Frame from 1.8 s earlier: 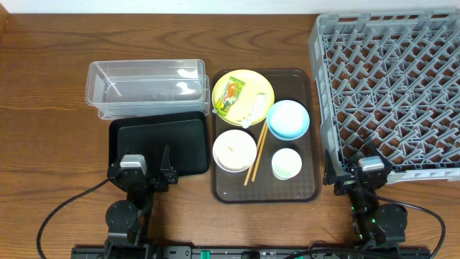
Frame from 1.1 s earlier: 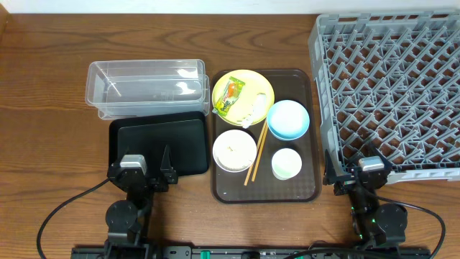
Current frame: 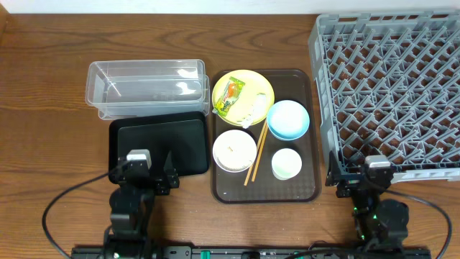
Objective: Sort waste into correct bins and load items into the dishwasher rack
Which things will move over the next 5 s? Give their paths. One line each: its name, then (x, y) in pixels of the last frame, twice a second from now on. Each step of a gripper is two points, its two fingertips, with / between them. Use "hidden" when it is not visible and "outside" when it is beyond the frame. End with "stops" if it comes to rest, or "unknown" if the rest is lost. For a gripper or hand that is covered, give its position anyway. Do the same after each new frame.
crumpled white tissue: (254, 110) (254, 110) (254, 110) (254, 110) (256, 109) hidden hidden hidden (176, 106) stops
robot's left gripper: (136, 146)/(173, 148) (135, 135)/(174, 135) (167, 79)/(204, 85) (242, 81)/(268, 99) (250, 100)/(269, 113) (258, 106)/(262, 109) (196, 58)/(204, 60) (207, 66)/(226, 72) (231, 86)/(250, 100) (240, 96)/(240, 97) (189, 57)/(190, 57)
robot's right gripper: (333, 151)/(371, 149) (339, 143)/(379, 146) (335, 138)/(374, 141) stops

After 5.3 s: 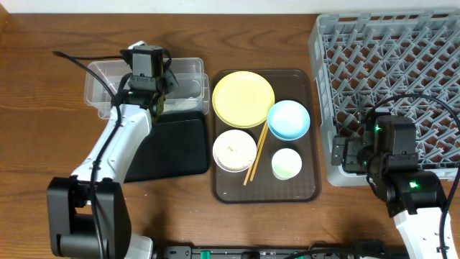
green snack wrapper: (160, 105) hidden (168, 89) stops
pale pink bowl: (234, 150) (234, 150) (234, 150) (232, 150) (220, 146) (193, 142) (181, 144) (181, 142) (176, 142) (185, 141) (207, 140)
white rice: (234, 155) (234, 155) (234, 155) hidden hidden hidden (173, 156) stops
robot's left gripper: (154, 67)/(170, 60) (185, 91)/(216, 84) (252, 133)/(274, 139) (262, 150)/(266, 150) (260, 146)/(261, 146) (210, 125)/(211, 125) (186, 124)/(186, 124) (169, 119)/(169, 118) (165, 118)/(164, 118) (177, 119)/(177, 118) (246, 140)/(247, 140)

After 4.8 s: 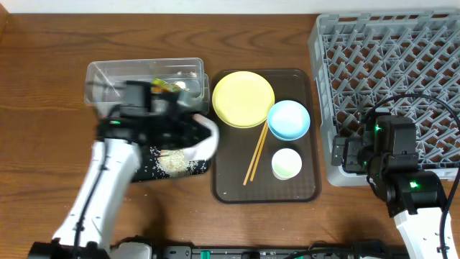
pale pink bowl: (199, 138) (220, 144) (232, 147) stops
white cup: (286, 164) (286, 164) (283, 158) (276, 144) (269, 130) (275, 122) (284, 117) (285, 117) (311, 113) (358, 115) (402, 125)
robot's left gripper: (219, 127)/(219, 127) (257, 150)/(258, 150) (250, 141)/(262, 147) (280, 150)/(291, 158) (273, 140)/(274, 140) (254, 87)/(255, 87) (275, 119)/(275, 119) (276, 121)/(277, 121) (258, 123)/(269, 123) (195, 112)/(215, 114) (186, 110)/(207, 112)
robot's right gripper: (335, 139)/(375, 142) (335, 139)/(375, 142) (335, 139)/(375, 142) (335, 139)/(375, 142) (335, 134)/(375, 136) (287, 131)/(310, 115) (279, 130)/(284, 101) (280, 129)/(282, 108) (286, 116)/(297, 104) (363, 110)/(385, 113) (392, 126)/(414, 134)

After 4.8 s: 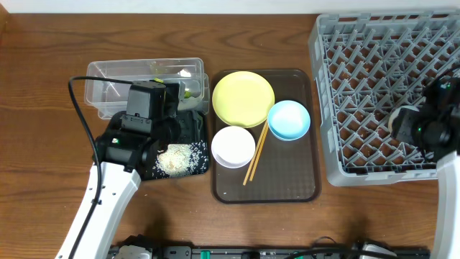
white cup: (405, 122) (399, 128) (394, 133) (395, 133) (395, 133) (395, 133) (395, 133) hidden hidden hidden (395, 133)
light blue bowl: (288, 120) (288, 120) (288, 120) (288, 120) (288, 120) (289, 117) (289, 113) (335, 25) hidden hidden hidden
robot's left gripper: (186, 110)/(207, 111) (185, 113)/(207, 114) (185, 118)/(206, 119) (185, 119)/(206, 120) (166, 129)/(189, 125) (145, 130)/(167, 123) stops
robot's right gripper: (397, 121)/(421, 129) (385, 131)/(406, 139) (371, 106)/(400, 118) (302, 101)/(328, 97) (288, 107)/(311, 103) (304, 121)/(306, 121) (312, 105)/(312, 105) (376, 7)/(376, 7) (388, 1)/(388, 1) (368, 23)/(368, 23) (346, 62)/(354, 60)

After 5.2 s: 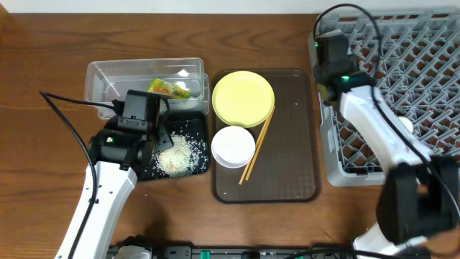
pale pink bowl: (233, 147) (233, 147) (249, 121) (326, 50) (383, 18) (399, 31) (386, 43) hidden (372, 52) stops
wooden chopstick: (260, 143) (260, 143) (268, 145) (280, 149) (289, 153) (296, 155) (298, 155) (298, 155) (298, 155) (297, 155) (308, 132)
wooden chopstick: (256, 147) (256, 147) (262, 149) (270, 153) stops
robot's right gripper: (328, 67)/(348, 62) (251, 122)/(266, 117) (251, 139)/(251, 139) (369, 30)/(369, 30) outside (422, 27)/(422, 27) (394, 43)/(397, 43) (361, 63)/(384, 62) (288, 121)/(306, 120) (287, 163)/(299, 164) (299, 156)/(299, 156)

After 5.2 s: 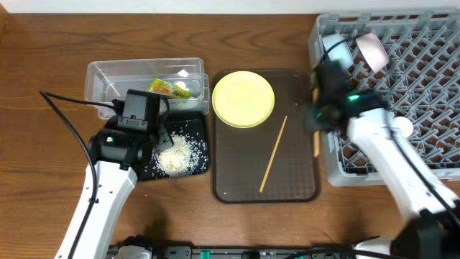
wooden chopstick: (316, 117) (334, 110) hidden hidden hidden hidden hidden hidden hidden hidden hidden
wooden chopstick: (273, 154) (273, 154) (273, 154) (288, 139) (306, 121) (325, 102) hidden hidden hidden hidden hidden
yellow plate: (243, 99) (243, 99) (243, 99) (243, 99) (243, 99) (243, 99) (243, 99) (243, 99) (243, 99) (267, 97) (316, 78)
robot's right gripper: (316, 119)/(316, 119) (340, 117)/(340, 117) (302, 113)/(316, 111) (271, 153)/(284, 153) (277, 160)/(277, 160) (325, 100)/(325, 100) (339, 106)/(346, 106) (296, 91)/(313, 88) (269, 106)/(282, 106) (282, 107)/(282, 107) (385, 66)/(385, 66)

